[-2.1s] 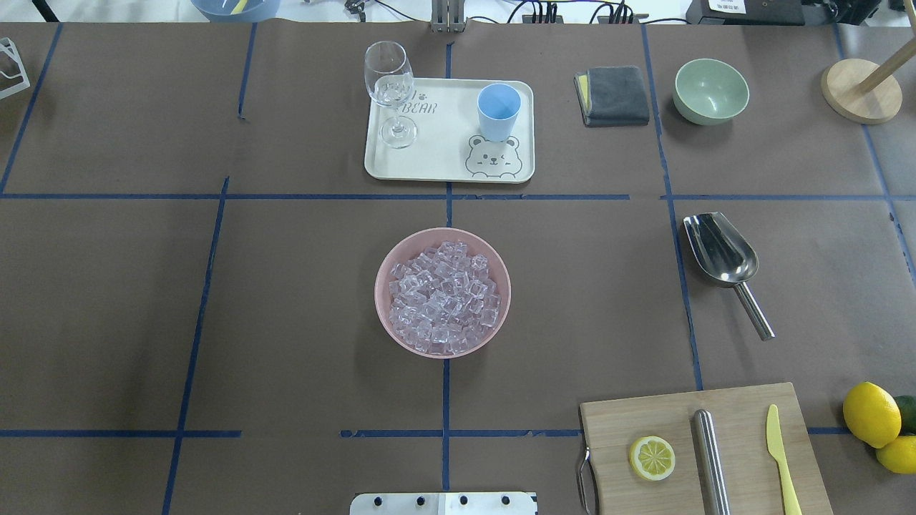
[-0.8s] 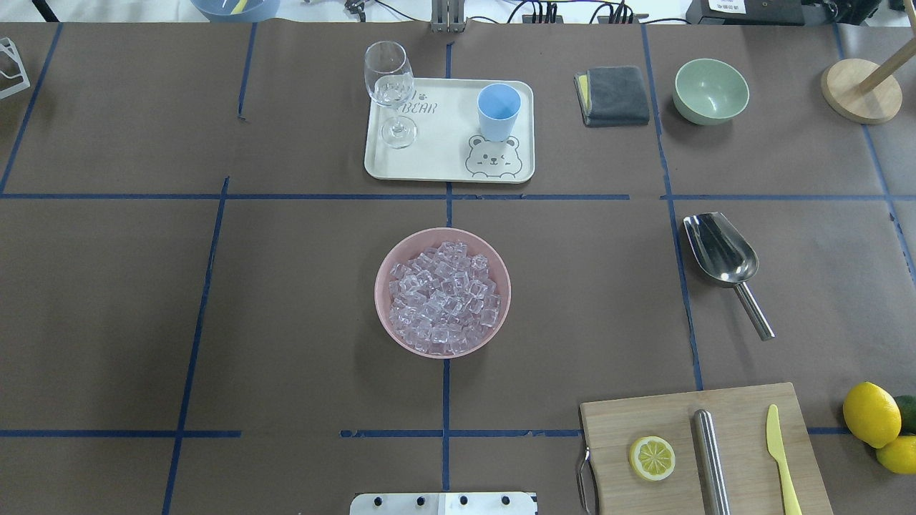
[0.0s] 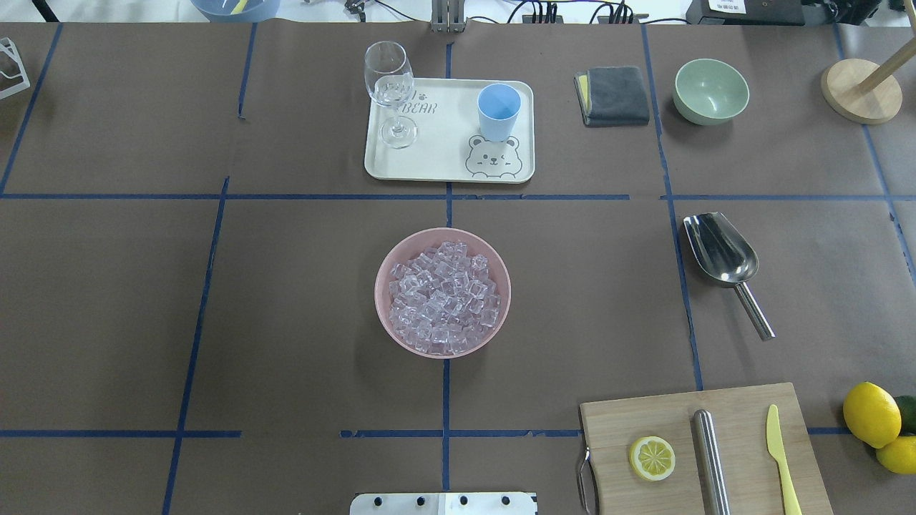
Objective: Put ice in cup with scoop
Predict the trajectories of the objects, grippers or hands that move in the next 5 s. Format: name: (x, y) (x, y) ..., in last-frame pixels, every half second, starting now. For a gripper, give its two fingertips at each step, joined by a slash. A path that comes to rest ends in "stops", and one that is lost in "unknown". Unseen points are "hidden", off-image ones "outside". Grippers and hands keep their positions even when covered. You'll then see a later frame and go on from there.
metal scoop: (727, 265) (727, 265) (727, 265) (727, 265) (727, 265) (727, 265) (727, 265) (727, 265) (727, 264) (725, 263) (707, 262)
robot's left gripper: outside (44, 99)/(72, 143) (209, 166)/(219, 215) (315, 251)/(313, 301) (368, 283)/(366, 333) (376, 285)/(374, 336) stops
robot's right gripper: outside outside outside outside (875, 212)/outside (805, 241)/(860, 229) (751, 294)/(804, 285) (736, 318)/(782, 308) (729, 326)/(768, 316) (739, 331)/(754, 326) (735, 332)/(745, 327)

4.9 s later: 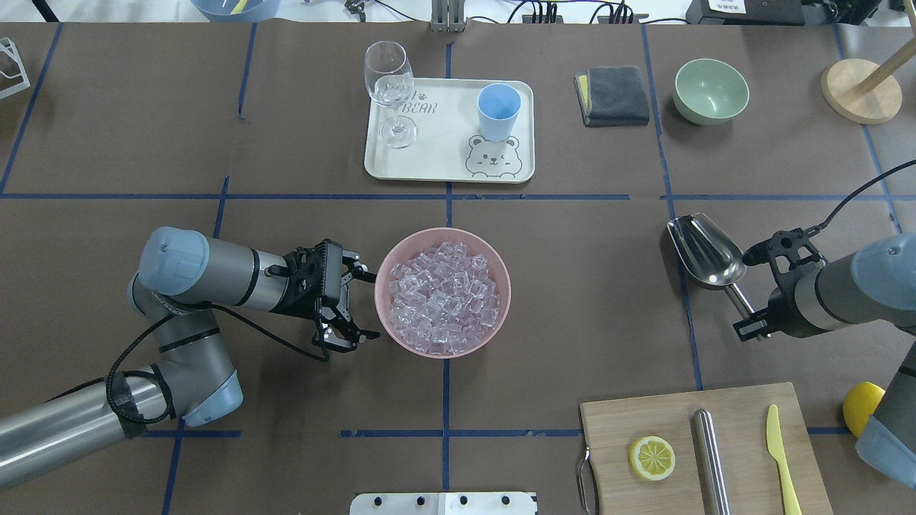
metal scoop: (713, 263) (682, 257) (626, 274) (567, 294) (507, 313) hidden hidden hidden hidden hidden hidden
robot's right gripper: (737, 331)/(747, 327) (730, 320)/(738, 312) (681, 307)/(689, 298) (631, 326)/(641, 315) (605, 365)/(614, 350) (587, 367)/(594, 353) (574, 369)/(581, 354) (554, 367)/(561, 353) (534, 360)/(540, 346) (526, 358)/(532, 344) (521, 357)/(527, 343)

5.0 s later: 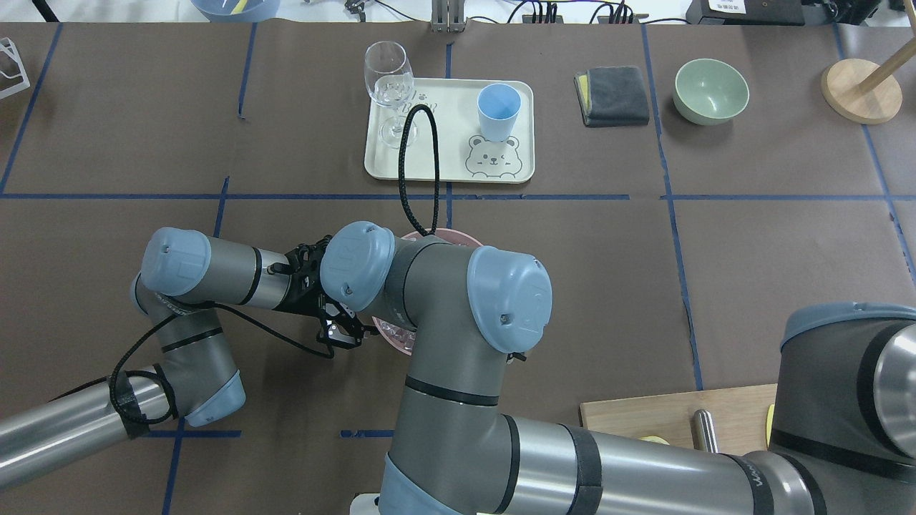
metal scoop: hidden hidden (444, 305) (437, 296) (439, 287) (447, 280) (457, 267) (490, 211) (522, 156) (554, 102) (552, 103)
robot's right gripper: (521, 356)/(527, 343) (522, 356)/(528, 343) (533, 357)/(539, 344) (521, 351)/(527, 339) (520, 349)/(527, 337) (523, 346)/(530, 334) (529, 332)/(537, 320) (560, 274)/(571, 265) (595, 206)/(605, 197) (605, 156)/(615, 147) (607, 146)/(616, 137)

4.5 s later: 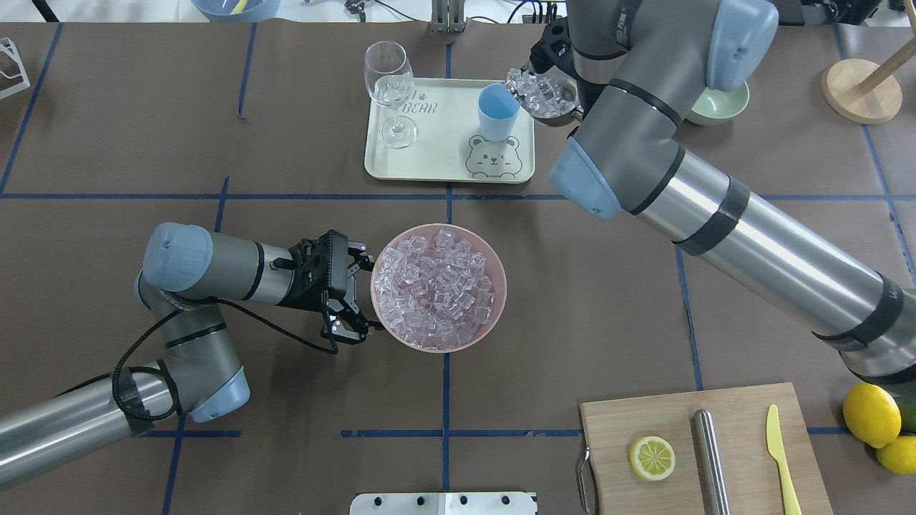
metal scoop: (554, 102) (552, 103) (550, 105) hidden hidden hidden hidden hidden hidden hidden (740, 147)
robot's right gripper: (605, 157)/(615, 148) (607, 146)/(616, 137) (617, 152)/(625, 143) (624, 157)/(633, 147) (627, 157)/(635, 146) (629, 156)/(637, 146) (630, 154)/(638, 144) (635, 142)/(644, 132) (638, 124)/(651, 117) (680, 148)/(695, 145) (749, 225)/(765, 225)

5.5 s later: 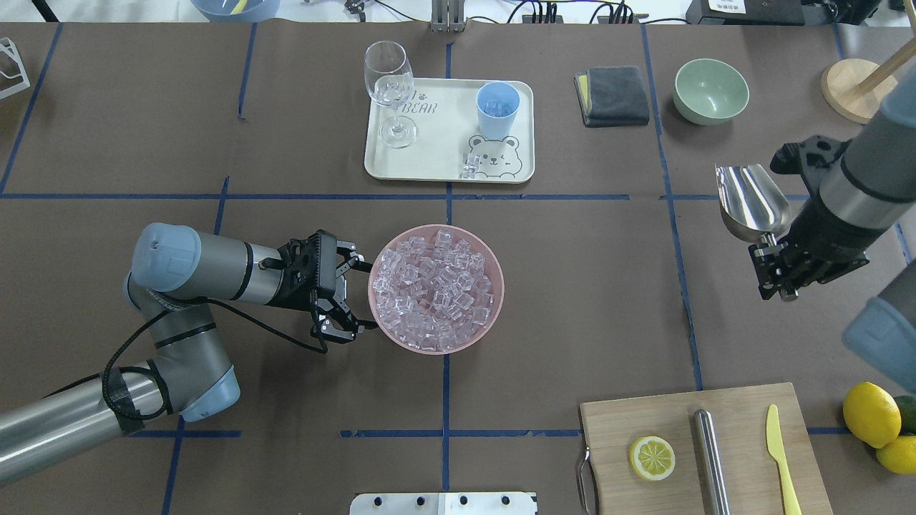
metal scoop: (756, 216) (749, 264) (742, 281) (735, 292) stops
robot's left gripper: (374, 273)/(374, 324) (375, 274)/(375, 325) (375, 274)/(375, 326) (375, 274)/(375, 326) (375, 273)/(375, 325) (373, 271)/(374, 322) (364, 256)/(366, 308) (320, 213)/(326, 263) (210, 165)/(226, 207) (32, 120)/(65, 148) outside
robot's right gripper: (761, 295)/(776, 295) (744, 341)/(758, 342) (735, 362)/(748, 363) (725, 360)/(754, 361) (714, 335)/(771, 337) (777, 273)/(833, 268) outside outside outside outside outside

